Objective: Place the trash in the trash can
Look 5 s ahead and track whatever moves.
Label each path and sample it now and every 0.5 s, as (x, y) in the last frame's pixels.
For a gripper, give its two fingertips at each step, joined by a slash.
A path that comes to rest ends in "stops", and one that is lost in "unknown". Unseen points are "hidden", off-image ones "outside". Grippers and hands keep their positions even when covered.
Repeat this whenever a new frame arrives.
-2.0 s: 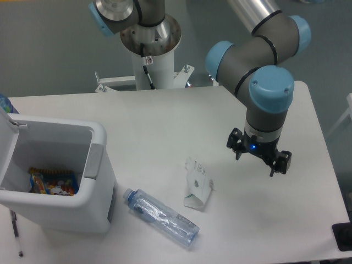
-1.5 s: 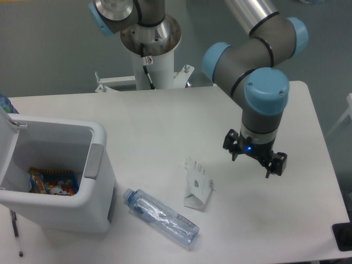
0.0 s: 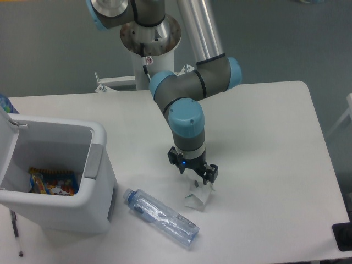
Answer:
white plastic wrapper: (198, 185) (192, 190) (186, 194) (180, 199) (172, 205) (140, 201) (77, 184) (38, 171) (55, 172) (76, 186) (76, 186)
gripper: (206, 183)/(184, 171) (201, 181)/(199, 181) (201, 181)/(201, 181) (188, 192)/(188, 192) (185, 203)/(185, 203) (158, 197)/(158, 197) (89, 181)/(89, 181) (40, 154)/(40, 154) (67, 156)/(27, 131) (109, 161)/(63, 138) (187, 195)/(146, 193)

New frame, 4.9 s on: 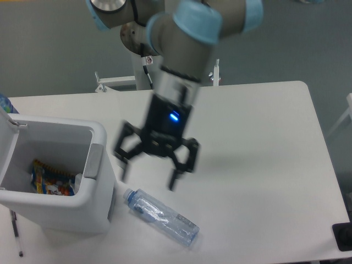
clear plastic bottle: (162, 217) (162, 217) (162, 217) (162, 217) (162, 217) (163, 218) (168, 219) (177, 224) (176, 227) (165, 226) (114, 208)
gripper: (165, 189)/(120, 180) (220, 200)/(192, 215) (216, 212)/(190, 232) (202, 220)/(175, 240) (192, 220)/(167, 240) (189, 221)/(168, 238) (188, 227)/(172, 240) (191, 231)/(178, 242) (208, 249)/(192, 261) (191, 249)/(168, 256) (132, 218)/(101, 213)

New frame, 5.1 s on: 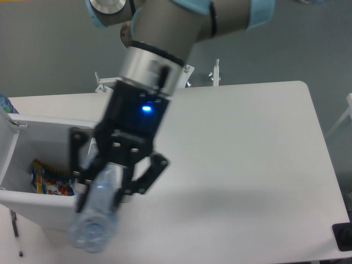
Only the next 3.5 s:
clear plastic bottle: (100, 202) (37, 193) (26, 188) (48, 181) (69, 173) (71, 172) stops
gripper: (113, 216)/(82, 209) (42, 209)/(12, 199) (37, 206)/(1, 190) (56, 205)/(4, 182) (132, 208)/(80, 191) (229, 199)/(187, 190) (267, 182)/(230, 176) (268, 174)/(234, 161)

